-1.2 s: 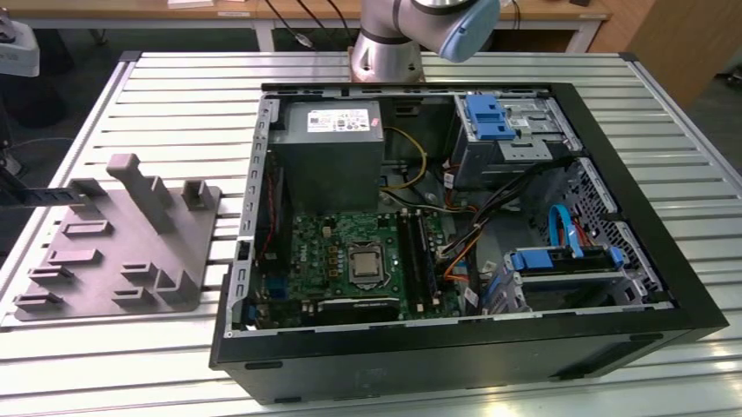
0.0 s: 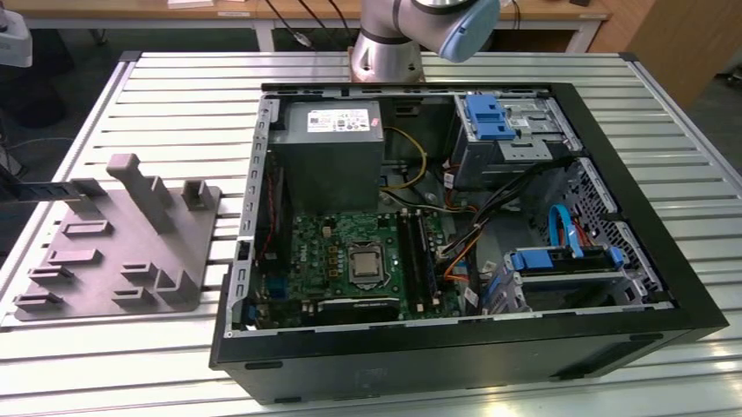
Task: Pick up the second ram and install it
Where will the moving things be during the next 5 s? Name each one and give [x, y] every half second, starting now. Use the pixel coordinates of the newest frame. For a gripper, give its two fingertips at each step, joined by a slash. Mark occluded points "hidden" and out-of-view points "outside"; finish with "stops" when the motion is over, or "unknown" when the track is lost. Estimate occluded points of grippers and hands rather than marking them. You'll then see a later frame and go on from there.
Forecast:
dark blue RAM stick: [8, 192] [6, 190] [4, 187] [2, 184] [0, 181] [0, 177] [0, 172] [0, 169] [0, 165] stops
gripper: [9, 207]/[8, 210] [7, 205]/[5, 208] [4, 202]/[2, 206] outside outside outside outside outside outside outside outside

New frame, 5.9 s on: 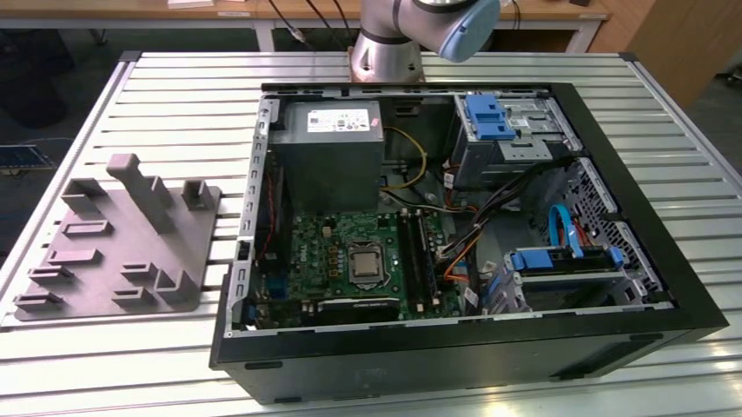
dark blue RAM stick: [0, 159] [3, 158] [5, 157] [8, 157] [15, 156] [28, 156] [42, 156] [56, 155] [68, 155] [80, 155] [90, 154]
gripper: outside outside outside [7, 172]/[5, 175] [23, 171]/[21, 174] [37, 170]/[35, 173] [52, 169]/[50, 172] [66, 168]/[64, 171] [78, 167]/[77, 170] [89, 166]/[88, 170] [100, 165]/[98, 169]

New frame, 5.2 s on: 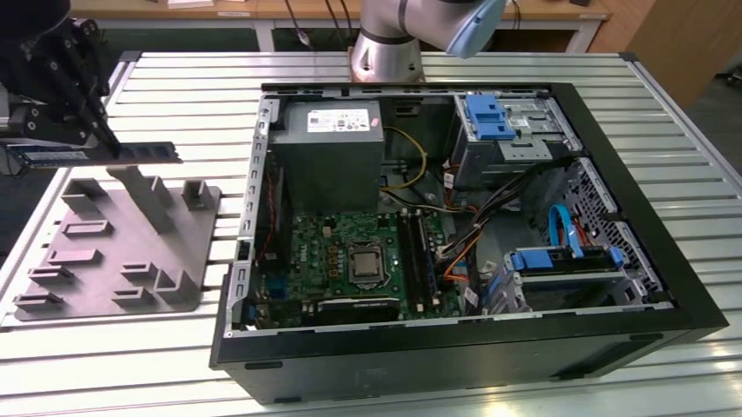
dark blue RAM stick: [94, 154] [103, 154] [113, 154] [123, 153] [134, 153] [145, 153] [158, 152] [171, 152] [180, 152] [190, 151] [201, 151]
gripper: [103, 165]/[102, 169] [112, 165]/[111, 168] [121, 164]/[120, 167] [131, 163]/[130, 167] [141, 163]/[140, 166] [153, 162]/[152, 165] [166, 161]/[165, 165] [177, 161]/[176, 164] [187, 160]/[187, 163] [198, 159]/[197, 163] [209, 159]/[208, 162]

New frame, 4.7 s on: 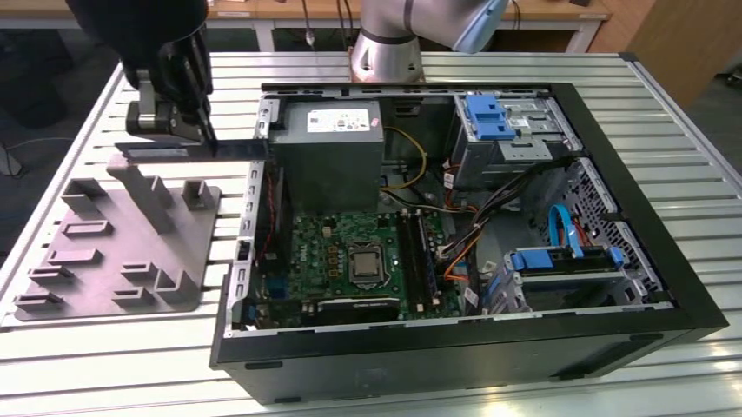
dark blue RAM stick: [194, 151] [205, 151] [217, 150] [229, 149] [241, 149] [251, 149] [261, 149] [272, 148] [284, 148] [299, 148] [316, 147]
gripper: [202, 159]/[201, 162] [213, 158]/[213, 162] [225, 158]/[224, 161] [236, 157]/[236, 160] [248, 156]/[247, 159] [258, 156]/[258, 159] [269, 155]/[268, 158] [280, 154]/[279, 157] [291, 154]/[291, 157] [306, 153]/[305, 156] [322, 152]/[323, 155]

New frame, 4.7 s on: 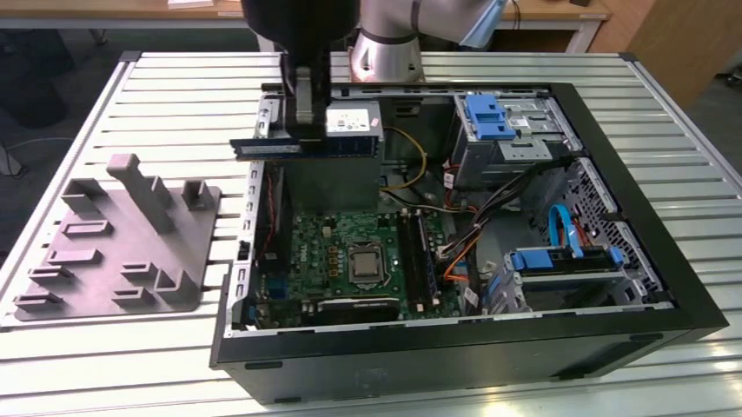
dark blue RAM stick: [305, 147] [323, 147] [340, 149] [356, 154] [370, 162] [379, 168] [386, 174] [392, 180] [395, 185] [398, 190] [400, 195]
gripper: [312, 152]/[312, 155] [330, 151]/[330, 154] [350, 153]/[351, 156] [367, 159]/[367, 162] [379, 165]/[379, 168] [389, 170]/[390, 173] [397, 176]/[397, 179] [403, 181]/[403, 184] [408, 187]/[409, 190] [410, 192]/[411, 195] [411, 197]/[411, 200]

